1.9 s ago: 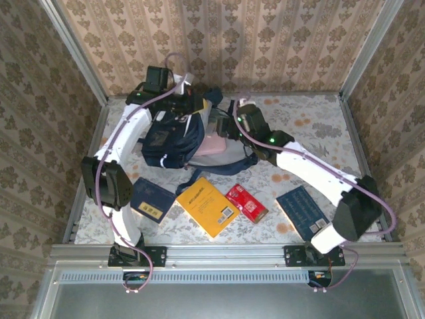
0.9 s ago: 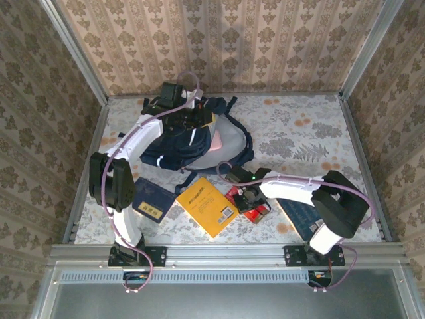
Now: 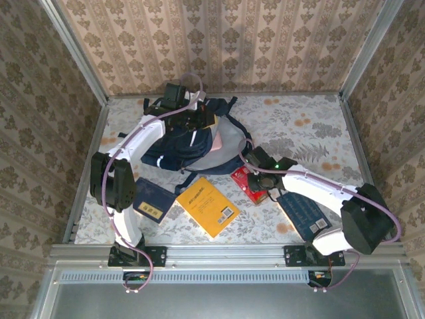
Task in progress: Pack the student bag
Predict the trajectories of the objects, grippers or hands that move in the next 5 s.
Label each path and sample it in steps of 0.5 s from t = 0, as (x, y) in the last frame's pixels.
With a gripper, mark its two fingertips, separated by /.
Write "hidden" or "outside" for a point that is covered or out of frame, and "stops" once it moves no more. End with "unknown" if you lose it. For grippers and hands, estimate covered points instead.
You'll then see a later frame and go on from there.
red box: (249, 185) (251, 183) (253, 181) (254, 181) (254, 180) (254, 176) (254, 172) (254, 171) (256, 169) (258, 167) (261, 164)
blue book with white text: (303, 213) (303, 213) (303, 213) (303, 213) (302, 211) (299, 208) stops
robot's right gripper: (252, 184)/(259, 183) (261, 199)/(261, 199) (262, 177)/(272, 177) (268, 187)/(278, 193) (260, 192)/(270, 200) (259, 182)/(268, 188) (264, 174)/(272, 180) (266, 169)/(277, 176) (264, 171)/(274, 177) (256, 160)/(260, 164) (259, 161)/(260, 161)

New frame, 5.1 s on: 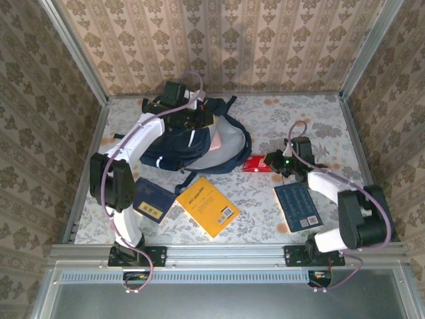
red box: (262, 163) (240, 150) (219, 136) hidden hidden (189, 126) hidden hidden hidden hidden hidden
blue book with white text: (297, 207) (297, 207) (297, 207) (297, 207) (297, 207) (297, 207) (297, 207) (295, 205) (280, 195) (266, 185) (255, 177)
pink pencil case: (201, 142) (201, 144) (200, 147) (199, 147) (199, 145) (199, 145) (201, 147) (202, 148) (200, 148) (198, 149) (196, 149)
robot's left gripper: (214, 122)/(215, 122) (199, 107)/(200, 107) (198, 109)/(199, 109) (195, 104)/(196, 104) (192, 101)/(192, 101) (192, 101)/(193, 101) (203, 110)/(204, 110) (209, 122)/(210, 122) (211, 126)/(212, 126) (203, 121)/(204, 121) (198, 117)/(198, 117)
robot's right gripper: (264, 160)/(265, 160) (267, 141)/(268, 142) (229, 133)/(230, 133) (192, 124)/(194, 126) (187, 120)/(200, 126) (209, 122)/(222, 124) (263, 160)/(264, 160) (289, 183)/(290, 183) (283, 188)/(283, 188) (260, 174)/(261, 175) (240, 166)/(240, 167)

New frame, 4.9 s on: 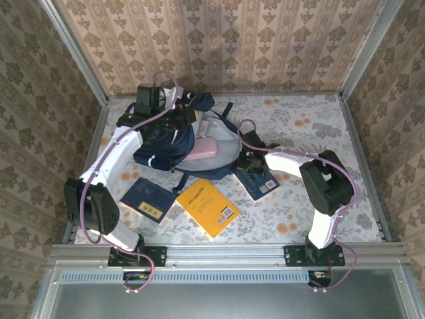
blue book with white text: (255, 177) (254, 177) (254, 177) (237, 185) (231, 184) (226, 183) (223, 183) (219, 182) (215, 181) stops
yellow book: (208, 207) (208, 207) (208, 207) (202, 212) (201, 212) (199, 213) (198, 212) (196, 212) (194, 212) stops
navy book with yellow label: (149, 200) (149, 200) (149, 200) (146, 199) (145, 199) (144, 200) (141, 200) (138, 200) (136, 201) stops
robot's left gripper: (198, 117)/(199, 117) (203, 124)/(204, 124) (205, 125)/(205, 125) (205, 126)/(206, 126) (207, 128)/(207, 127) (207, 128)/(207, 128) (207, 128)/(207, 128) (207, 128)/(208, 128) (207, 128)/(208, 128) (205, 128)/(210, 127) (200, 159)/(208, 158)
robot's right gripper: (242, 167)/(243, 167) (249, 162)/(260, 166) (265, 175)/(279, 181) (243, 185)/(254, 190) (238, 179)/(245, 185) (238, 179)/(243, 184) (241, 191)/(249, 195) (233, 186)/(240, 191) (220, 173)/(225, 179) (228, 171)/(233, 173) (235, 181)/(241, 183)

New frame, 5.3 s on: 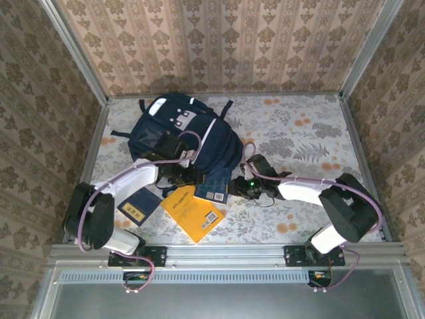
blue book with white text: (214, 181) (214, 181) (218, 180) (223, 176) (243, 160) (248, 147) (231, 143) (224, 145) (226, 144) (220, 127) (218, 118)
robot's left gripper: (195, 183)/(202, 182) (194, 184)/(201, 183) (201, 185)/(205, 185) (203, 185)/(208, 184) (197, 174)/(205, 173) (203, 149)/(213, 148) (208, 145)/(216, 147) (215, 141)/(218, 143) (216, 142)/(216, 143) (209, 128)/(209, 129) (210, 121)/(210, 120)
robot's right gripper: (228, 191)/(234, 192) (225, 193)/(233, 196) (220, 188)/(228, 193) (226, 188)/(227, 189) (253, 172)/(255, 173) (245, 160)/(247, 160) (234, 160)/(234, 160) (232, 164)/(233, 163) (235, 161)/(235, 161) (234, 152)/(238, 152) (223, 133)/(225, 135)

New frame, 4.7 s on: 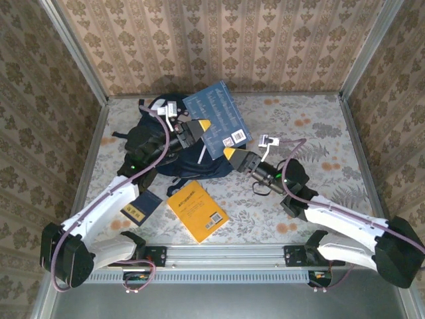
blue book with white text: (218, 120) (218, 118) (252, 130) (261, 148) (268, 161) (267, 162) (260, 154) (251, 148) (242, 143) (234, 138) (232, 138)
robot's left gripper: (209, 123)/(209, 122) (210, 121)/(211, 121) (202, 120)/(211, 118) (201, 137)/(211, 133) (208, 137)/(216, 134) (214, 138)/(216, 138) (203, 123)/(203, 123) (199, 121)/(199, 121) (200, 127)/(210, 128) (210, 134)/(222, 139) (216, 134)/(216, 134)
robot's right gripper: (226, 149)/(229, 149) (227, 131)/(227, 131) (254, 141)/(256, 142) (267, 166)/(269, 166) (270, 170)/(272, 170) (268, 171)/(270, 171) (262, 161)/(264, 162) (237, 148)/(238, 149) (230, 139)/(230, 140) stops

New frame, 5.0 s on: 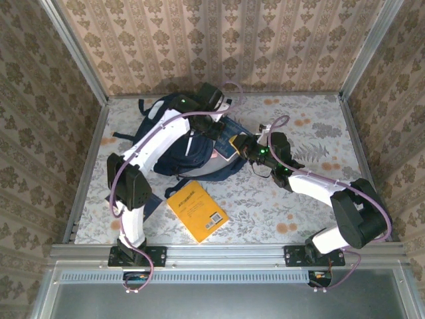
blue book with white text: (232, 138) (226, 152) (208, 143) (189, 135) hidden hidden hidden hidden hidden hidden hidden
robot's left gripper: (216, 134)/(216, 134) (191, 117)/(191, 117) (189, 116)/(190, 117) (194, 114)/(194, 114) (197, 112)/(197, 112) (197, 109)/(197, 109) (220, 128)/(224, 128) (203, 132)/(213, 132) (171, 197)/(182, 192) (171, 218)/(182, 209) (175, 220)/(184, 210)
robot's right gripper: (230, 140)/(230, 141) (232, 154)/(233, 155) (217, 147)/(218, 148) (193, 142)/(194, 143) (177, 136)/(185, 141) (202, 142)/(211, 145) (240, 161)/(249, 161) (227, 175)/(237, 173) (217, 182)/(225, 180) (213, 191)/(222, 188) (205, 197)/(215, 195)

